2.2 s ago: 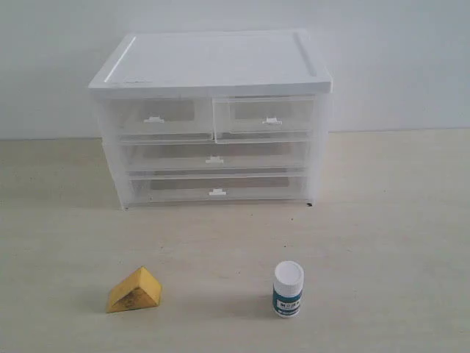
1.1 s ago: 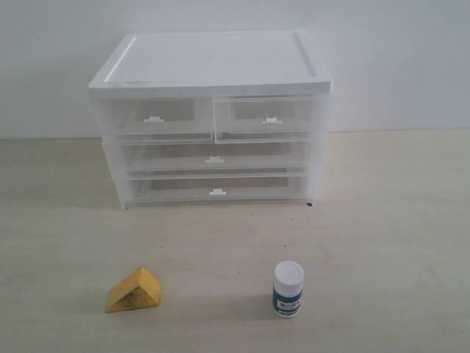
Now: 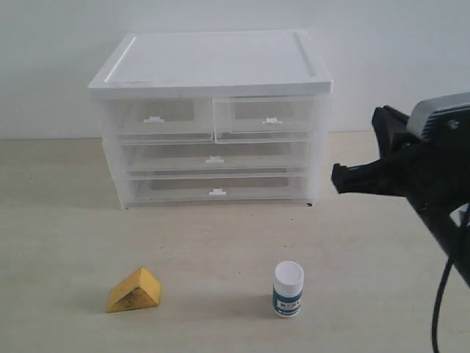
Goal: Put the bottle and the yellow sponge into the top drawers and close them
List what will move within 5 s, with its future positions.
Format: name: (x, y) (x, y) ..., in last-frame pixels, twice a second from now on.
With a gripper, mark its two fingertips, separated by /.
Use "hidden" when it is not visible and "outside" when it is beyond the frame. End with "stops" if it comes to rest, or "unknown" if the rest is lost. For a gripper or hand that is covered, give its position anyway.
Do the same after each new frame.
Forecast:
small clear plastic drawer: (265, 118) (265, 118) (265, 118) (265, 118) (265, 117) (264, 116) (264, 115) (264, 115) (264, 115) (268, 126) (269, 136)
robot's right gripper: (380, 115)/(380, 115) (314, 126)/(314, 126) (263, 132)/(276, 130) (253, 132)/(300, 125) (254, 118)/(302, 111) (257, 127)/(304, 118) (251, 124)/(297, 116) (258, 120)/(293, 115) (259, 121)/(278, 119) (253, 137)/(274, 135) (256, 159)/(278, 157)

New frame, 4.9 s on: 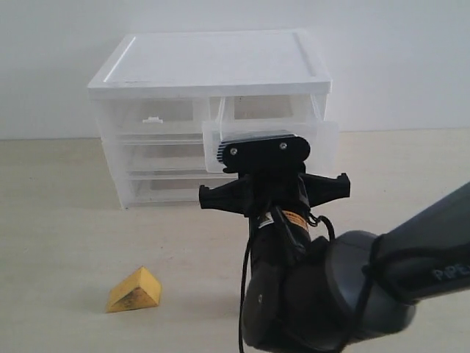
small clear plastic drawer: (269, 135) (269, 142) stops
robot's right gripper: (255, 154)/(277, 151) (253, 167)/(280, 164) (218, 211)/(278, 188) (219, 239)/(219, 238) (223, 328)/(223, 326) (347, 267)/(348, 265) (266, 304)/(299, 252) (266, 313)/(294, 262) (271, 314)/(294, 262) (270, 315)/(291, 269) (275, 303)/(286, 278)

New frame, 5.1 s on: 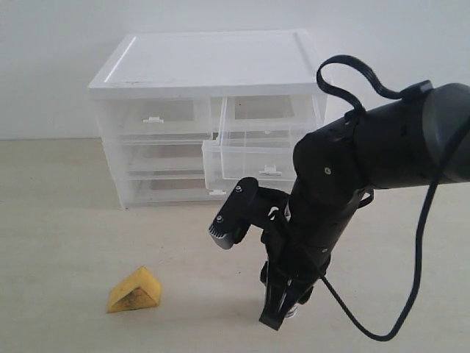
white pill bottle with teal label: (288, 289) (227, 207) (252, 99) (257, 90) (256, 112) (264, 124) (252, 145) (249, 149) stops
robot's right gripper: (275, 300)/(285, 275) (229, 224)/(237, 191) (248, 108)/(263, 86) (253, 74)/(273, 79) (251, 97)/(270, 108) (256, 100)/(280, 114) (259, 94)/(295, 107) (254, 88)/(254, 88) (245, 121)/(245, 121) (273, 108)/(273, 108) (292, 97)/(292, 96)

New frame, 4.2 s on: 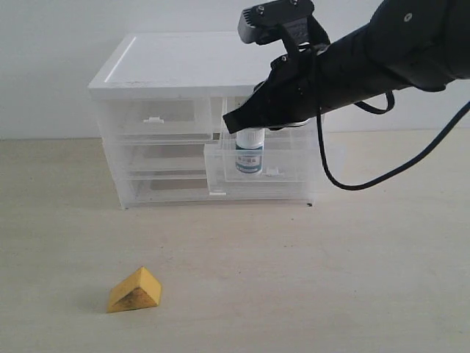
white pill bottle with teal label: (249, 149) (249, 150) (249, 150) (254, 151) (276, 156) (289, 160) hidden hidden hidden hidden hidden
small clear plastic drawer: (273, 146) (273, 146) (273, 146) (273, 146) (273, 146) (273, 146) (273, 146) (273, 144) (275, 138) stops
robot's right gripper: (249, 116)/(249, 116) (303, 100)/(303, 100) (257, 112)/(257, 112) (259, 118)/(259, 118) (298, 106)/(298, 106) (280, 123)/(280, 123) (278, 159)/(278, 159) (279, 176)/(279, 176) (279, 147)/(279, 147) (290, 126)/(290, 126) (280, 131)/(281, 131)

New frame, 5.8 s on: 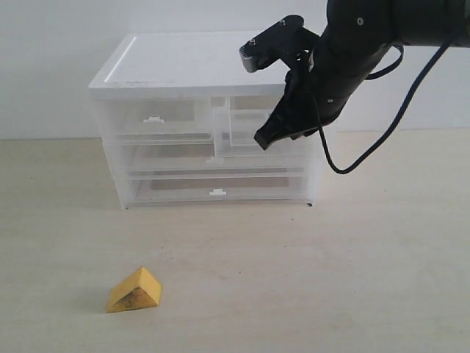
small clear plastic drawer: (272, 126) (265, 116) stops
robot's right gripper: (292, 132)/(292, 132) (283, 112)/(283, 112) (335, 176)/(335, 176) (456, 139)/(456, 139) outside outside outside outside outside outside outside

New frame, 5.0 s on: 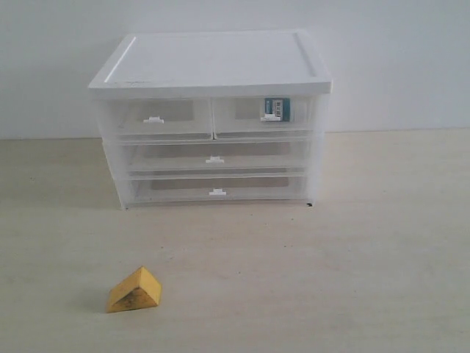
robot's left gripper: outside outside outside outside outside outside (58, 131)/(61, 131) (111, 141)/(114, 142) (128, 138)/(154, 141) (128, 127)/(178, 134) (126, 125)/(175, 128)

